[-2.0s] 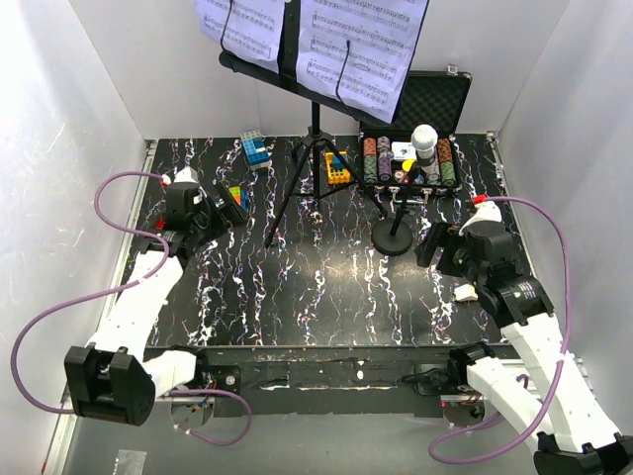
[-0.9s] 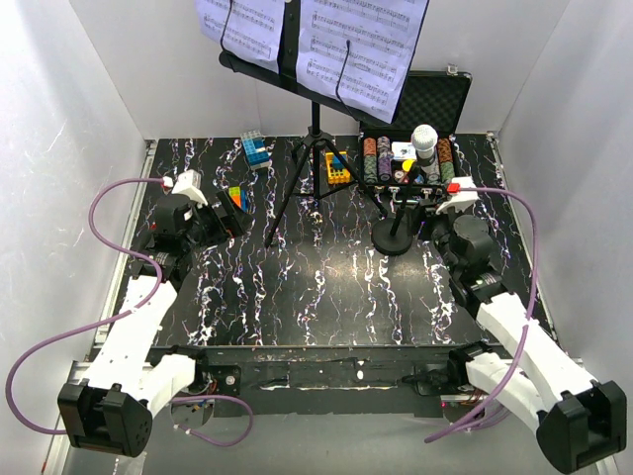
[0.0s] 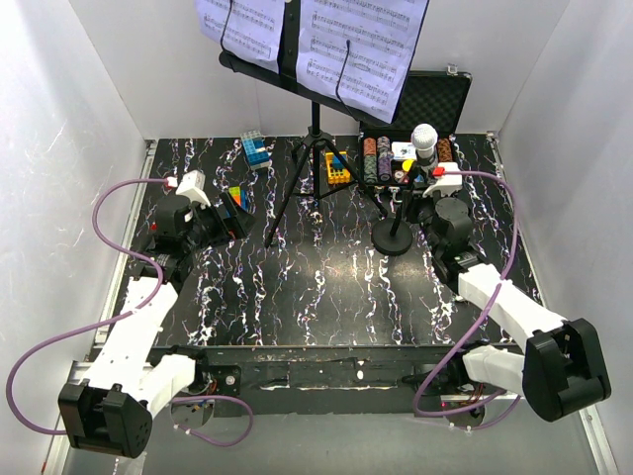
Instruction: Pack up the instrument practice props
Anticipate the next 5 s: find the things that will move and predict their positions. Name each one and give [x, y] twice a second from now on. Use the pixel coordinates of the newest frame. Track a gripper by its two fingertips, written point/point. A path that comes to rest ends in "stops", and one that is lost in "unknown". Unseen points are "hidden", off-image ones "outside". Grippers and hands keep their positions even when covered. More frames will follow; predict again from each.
white microphone: [423, 149] [422, 155] [411, 181] [341, 205] [329, 200] [334, 196] [340, 193] stops
black microphone stand with round base: [398, 218] [395, 226] [387, 259] [360, 273] [338, 270] [334, 265] [333, 260] stops
robot's left gripper: [229, 226]/[256, 218] [229, 226]/[255, 217] [247, 230]/[271, 222] [259, 225]/[281, 226] [254, 227]/[278, 228] [255, 230]/[277, 229] [244, 224]/[268, 219] [236, 227]/[262, 219] [231, 221]/[258, 209] [281, 230]/[303, 239] [317, 232]/[337, 250]
robot's right gripper: [405, 190]/[414, 190] [408, 190]/[411, 190] [399, 227]/[402, 226] [350, 250]/[352, 248] [333, 246]/[335, 244] [329, 244]/[331, 242] [331, 238]/[334, 236] [329, 236]/[345, 233] [340, 252]/[371, 244] [369, 276]/[397, 266] [375, 287]/[403, 274]

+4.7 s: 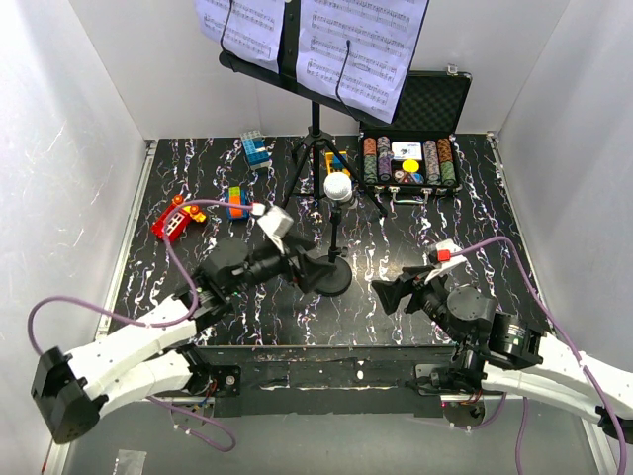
white microphone: [338, 191] [338, 191] [338, 192] [339, 193] [337, 197] [332, 204] [326, 211] [321, 215] [319, 213] stops
black microphone stand with round base: [331, 257] [331, 257] [331, 257] [331, 257] [329, 260] [324, 265] [319, 271] [316, 274] stops
robot's left gripper: [315, 243]/[335, 263] [317, 224]/[337, 240] [324, 221]/[342, 235] [336, 221]/[345, 229] [338, 230]/[341, 233] [323, 238]/[325, 241] [322, 246]/[325, 250] [320, 246]/[323, 250] [318, 243]/[321, 247] stops
robot's right gripper: [373, 281]/[401, 269] [376, 287]/[404, 274] [376, 287]/[404, 275] [372, 289]/[401, 277] [364, 289]/[391, 276] [349, 276]/[369, 270] [332, 279]/[344, 276] [325, 275]/[333, 274] [323, 272]/[328, 272] [321, 272]/[321, 272] [322, 270]/[322, 270]

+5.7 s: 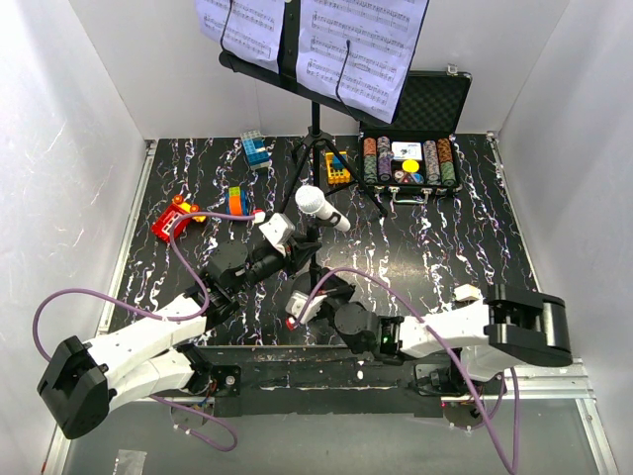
white microphone: [321, 208] [326, 210] [331, 209] [330, 211] [327, 214] [324, 216] [321, 214] [323, 215] [327, 218] [330, 221] [332, 224]
robot's left gripper: [318, 241]/[321, 244] [321, 242]/[324, 246] [323, 242]/[326, 246] [328, 244]/[331, 247] [323, 245]/[326, 249] [321, 247]/[325, 250] [320, 246]/[323, 249] [322, 245]/[326, 249] [325, 249]/[329, 252] [326, 250]/[329, 253] [320, 254]/[334, 269]
robot's right gripper: [322, 270]/[322, 270] [313, 288]/[328, 263] [345, 260]/[367, 247] [332, 278]/[342, 285] [325, 274]/[329, 280] [323, 275]/[325, 277] [325, 274]/[325, 274] [328, 275]/[328, 275] [327, 275]/[327, 275] [329, 285]/[348, 262] [358, 289]/[385, 268]

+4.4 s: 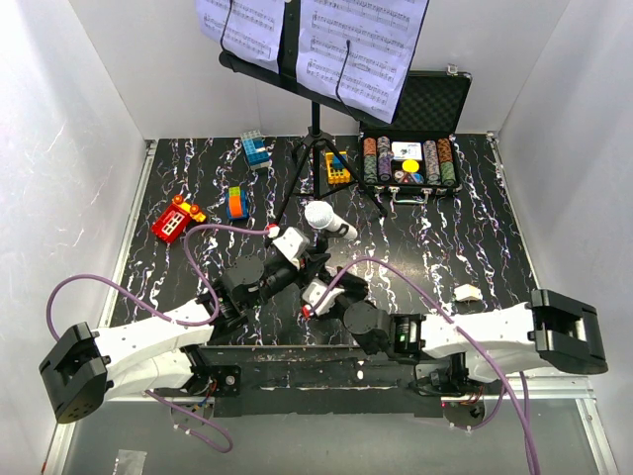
white microphone: [329, 220] [331, 224] [333, 224] [333, 227] [330, 234] [327, 243] [328, 247] stops
robot's left gripper: [326, 250]/[329, 253] [320, 253]/[332, 265] [319, 238]/[335, 256] [333, 235]/[339, 242] [327, 250]/[332, 256] [327, 256]/[332, 261] [327, 262]/[333, 267] stops
robot's right gripper: [327, 281]/[337, 267] [349, 287]/[375, 265] [366, 292]/[392, 273] [368, 295]/[395, 277] [355, 301]/[382, 285] [348, 285]/[373, 275] [348, 281]/[371, 271] [344, 268]/[365, 246] [327, 265]/[345, 240] [317, 252]/[332, 231] [316, 248]/[323, 236]

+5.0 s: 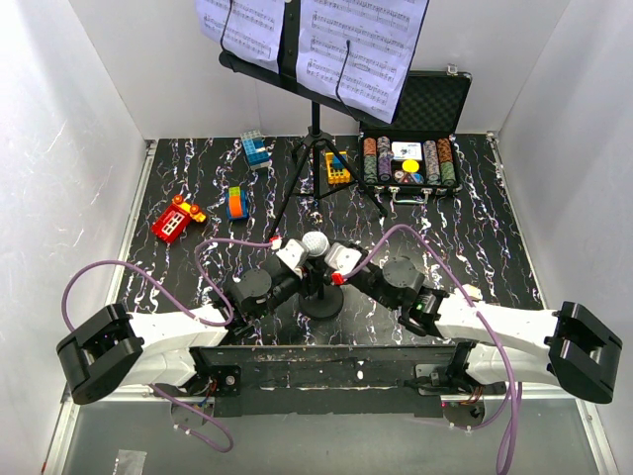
white microphone: [326, 250] [329, 249] [362, 233] [389, 231] [400, 246] [403, 258] [404, 263] [404, 265] [403, 267] [399, 271] [393, 275]
black microphone stand with round base: [321, 288] [322, 290] [324, 291] [326, 292] [326, 292] [326, 292] [323, 290] [305, 278] [286, 265] [246, 258] [198, 253]
robot's left gripper: [326, 263]/[332, 268] [327, 263]/[332, 268] [329, 265]/[335, 271] [326, 267]/[337, 277] [314, 263]/[331, 279] [298, 295]/[311, 306] [316, 287]/[330, 302] [329, 286]/[333, 290] [304, 270]/[309, 274] [208, 243]/[214, 241] [184, 244]/[189, 242]
robot's right gripper: [316, 248]/[323, 236] [320, 244]/[328, 233] [358, 212]/[371, 204] [382, 211]/[397, 205] [390, 235]/[404, 229] [395, 252]/[408, 247] [394, 254]/[407, 248] [394, 256]/[407, 250] [394, 257]/[407, 252] [390, 260]/[403, 254] [384, 266]/[395, 260]

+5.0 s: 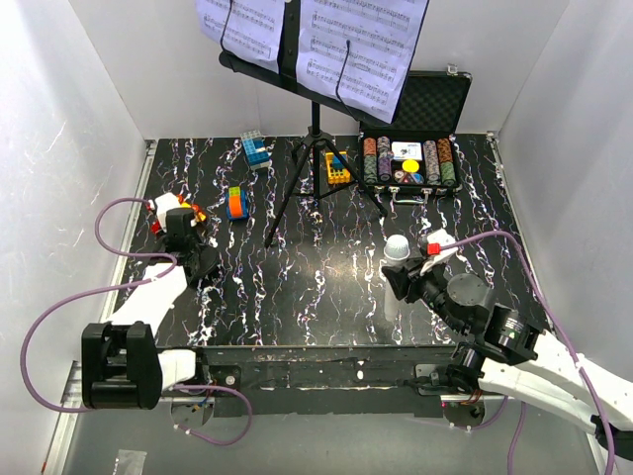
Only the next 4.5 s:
white microphone: [393, 275] [392, 275] [393, 275] [373, 278] [357, 282] [347, 279] [337, 275] [297, 256] [249, 252] [226, 246]
robot's left gripper: [183, 244]/[188, 241] [182, 238]/[187, 235] [173, 247]/[193, 238] [189, 208]/[205, 199] [308, 254]/[331, 256] [328, 270]/[340, 281] [339, 285]/[343, 288] [304, 268]/[313, 270] [233, 267]/[245, 264] [219, 262]/[230, 260]
robot's right gripper: [383, 267]/[395, 260] [381, 267]/[393, 260] [382, 266]/[394, 260] [354, 273]/[364, 266] [348, 264]/[354, 262] [333, 253]/[337, 253] [327, 250]/[331, 250] [343, 258]/[358, 258] [358, 274]/[377, 273] [363, 277]/[383, 274]

